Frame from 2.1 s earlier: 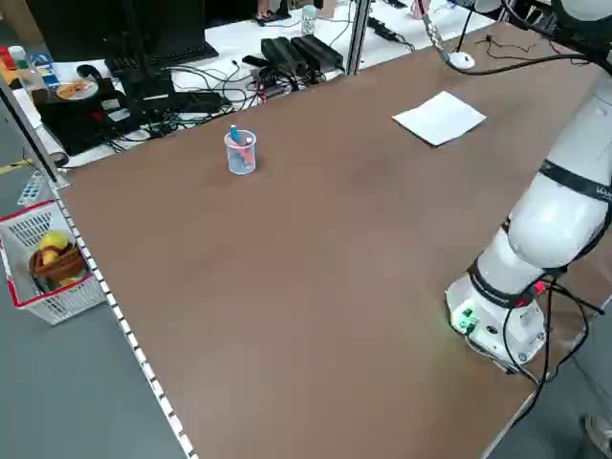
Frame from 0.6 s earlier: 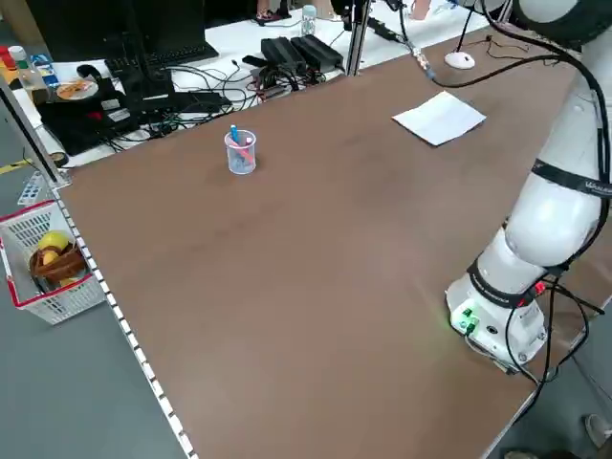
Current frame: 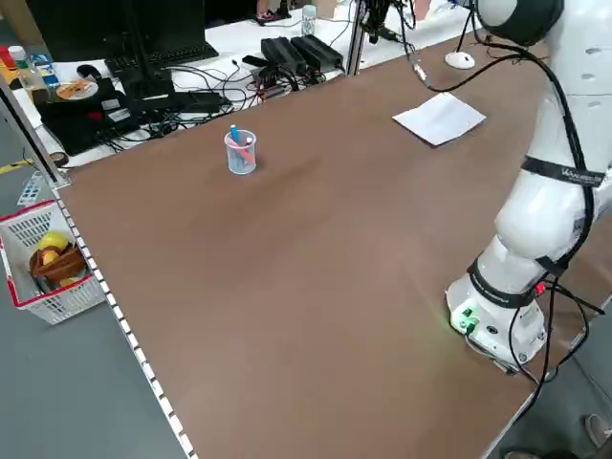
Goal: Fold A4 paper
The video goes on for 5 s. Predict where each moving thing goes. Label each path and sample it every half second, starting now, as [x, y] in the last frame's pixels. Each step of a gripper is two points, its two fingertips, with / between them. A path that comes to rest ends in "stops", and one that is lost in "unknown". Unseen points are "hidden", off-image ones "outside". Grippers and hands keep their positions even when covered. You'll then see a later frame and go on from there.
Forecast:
left gripper: [371, 43]/[375, 42] [378, 58]/[382, 57] [386, 73]/[389, 72] [393, 88]/[397, 87] [395, 102]/[399, 101] [398, 115]/[402, 114] [398, 121]/[402, 120] stops
right gripper: outside outside outside [481, 105]/[484, 107] [478, 106]/[481, 108] [475, 108]/[478, 109] [472, 105]/[475, 107] [468, 100]/[471, 102] [463, 96]/[466, 98] stops

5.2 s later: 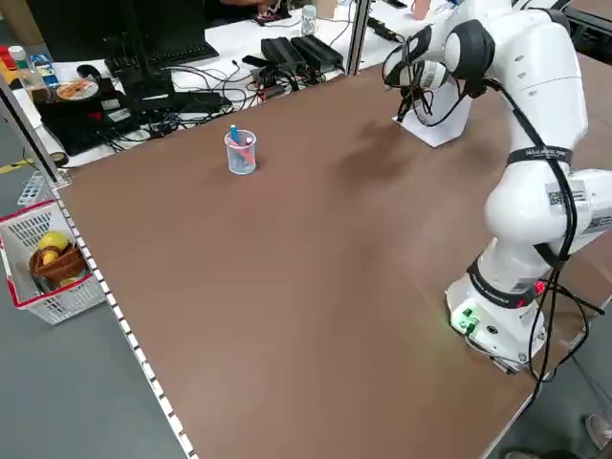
white A4 paper: [436, 114] [431, 118] [429, 121] [427, 123] stops
left gripper: [398, 121]/[402, 120] [398, 121]/[402, 120] [391, 116]/[394, 115] [382, 109]/[386, 108] [373, 102]/[377, 101] [364, 96]/[368, 95] [355, 89]/[358, 89] [332, 81]/[343, 78] [305, 71]/[326, 64] [279, 62]/[309, 51] [286, 46]/[318, 35]
right gripper: [462, 97]/[465, 99] [459, 115]/[462, 117] [457, 121]/[460, 123] [453, 125]/[457, 127] [450, 128]/[454, 130] [443, 125]/[446, 127] [435, 121]/[439, 123] [429, 116]/[432, 118] [423, 111]/[427, 113] [417, 105]/[421, 107] [431, 87]/[435, 89]

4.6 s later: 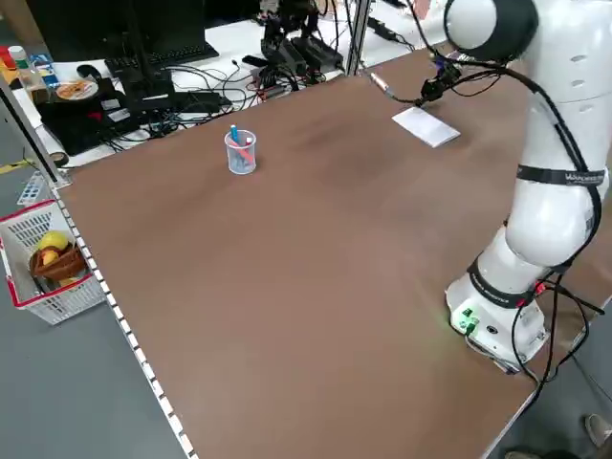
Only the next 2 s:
left gripper: [274, 60]/[306, 49] [289, 42]/[321, 31] [305, 24]/[335, 14] [311, 17]/[340, 8] [309, 19]/[338, 11]
right gripper: [416, 104]/[420, 106] [435, 83]/[439, 85] [454, 62]/[459, 64] outside outside

